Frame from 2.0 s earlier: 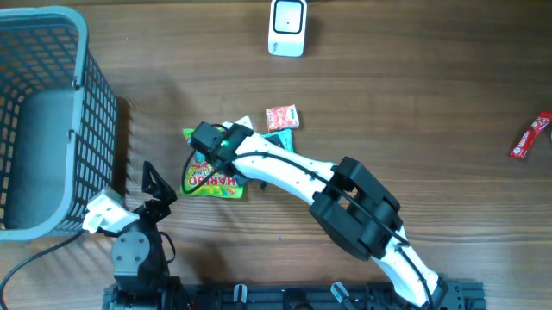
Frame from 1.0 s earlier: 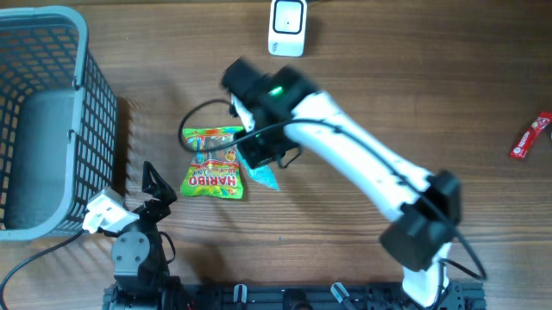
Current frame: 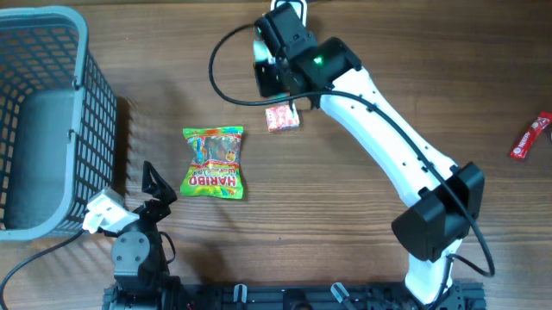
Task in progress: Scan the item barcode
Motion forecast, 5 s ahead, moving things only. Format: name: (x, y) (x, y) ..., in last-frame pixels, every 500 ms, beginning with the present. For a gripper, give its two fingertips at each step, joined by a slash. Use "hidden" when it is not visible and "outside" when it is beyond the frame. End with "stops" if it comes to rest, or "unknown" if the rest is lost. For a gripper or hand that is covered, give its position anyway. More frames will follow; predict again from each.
teal snack packet: (268, 69) hidden hidden hidden (477, 101) (469, 121) stops
robot's right gripper: (270, 74)/(272, 73) outside (282, 10)/(283, 9) (426, 34)/(428, 34) (474, 113)/(478, 116) (449, 75)/(483, 102) (366, 91)/(408, 102) (273, 101)/(310, 90) (273, 96)/(299, 93) (278, 117)/(297, 117) (291, 131)/(292, 131)

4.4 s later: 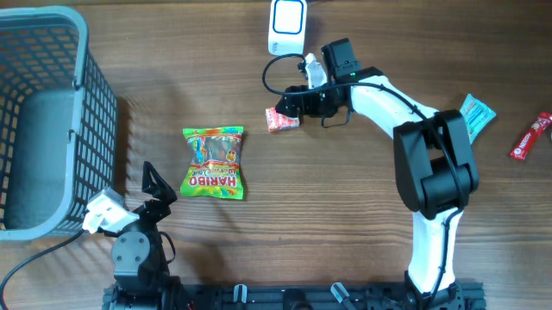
small red and white packet: (282, 117) (284, 117) (285, 116) (287, 115) (298, 24) (297, 3) (288, 8) hidden (466, 24) (493, 71) (521, 106)
robot's left gripper: (110, 190)/(145, 165) (110, 190)/(145, 165) (110, 190)/(145, 165) (110, 190)/(145, 165) (110, 190)/(145, 166) (115, 199)/(151, 174) (115, 199)/(151, 174) (115, 199)/(151, 174) (122, 185)/(164, 168) (163, 174)/(208, 184) (165, 173)/(210, 183)
robot's right gripper: (277, 111)/(301, 111) (289, 129)/(290, 129) (307, 141)/(308, 142) (299, 119)/(301, 119) (311, 13)/(312, 13) (306, 8)/(307, 8) (294, 17)/(296, 17) outside (471, 41)/(473, 41) (503, 95)/(505, 96) (493, 64)/(528, 86)

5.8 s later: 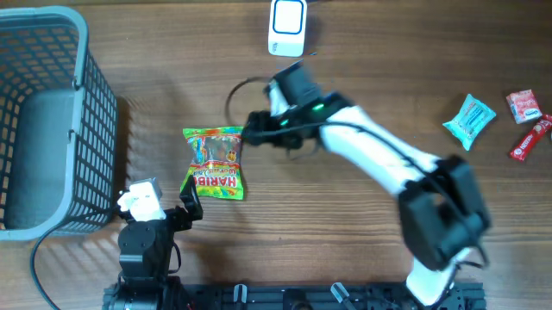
green Haribo candy bag: (212, 163) (212, 163) (255, 160) (274, 151) (289, 144) (288, 144) (286, 144) (295, 142) (304, 139) (288, 102) (272, 65)
robot's right gripper: (243, 136)/(270, 139) (210, 156)/(242, 155) (272, 153)/(272, 153) (278, 139)/(317, 140) (281, 132)/(314, 140) (311, 158)/(313, 158) (288, 154)/(289, 155) (278, 134)/(279, 135) (301, 146)/(301, 146) (289, 120)/(290, 121) (252, 83)/(253, 84)

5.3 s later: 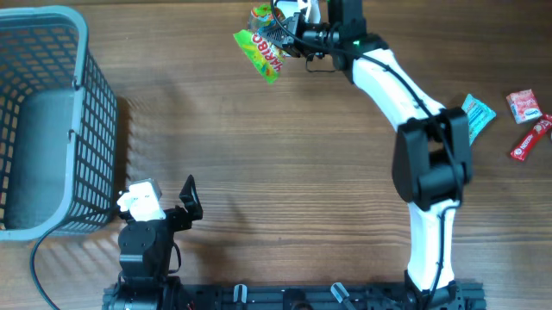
green Haribo candy bag: (263, 42) (270, 14) (271, 20) (393, 15) (446, 49) (487, 76) stops
robot's right gripper: (264, 36)/(264, 36) (273, 4)/(274, 5) (272, 14)/(273, 15) (419, 2)/(419, 3) (494, 62)/(505, 84) outside outside outside (510, 183)/outside (455, 144)/(489, 150) (434, 149)/(466, 166)

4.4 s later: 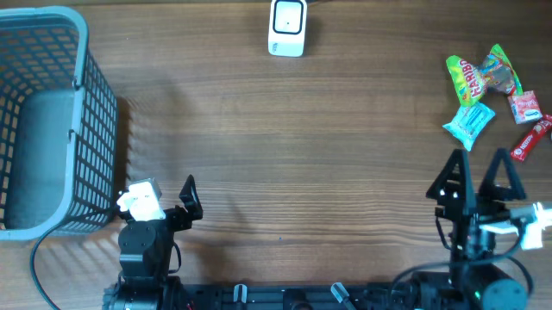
robot's left gripper: (147, 187)/(189, 179) (147, 187)/(189, 179) (147, 187)/(189, 179) (147, 187)/(189, 179) (138, 173)/(181, 164) (139, 168)/(183, 162) stops
robot's right gripper: (461, 148)/(501, 148) (435, 149)/(465, 166) (433, 150)/(467, 166) (433, 150)/(467, 166) (433, 150)/(467, 166) (433, 150)/(467, 166) (433, 150)/(467, 166) (433, 150)/(467, 166) (434, 150)/(468, 166) (423, 153)/(467, 167) (423, 154)/(466, 167)

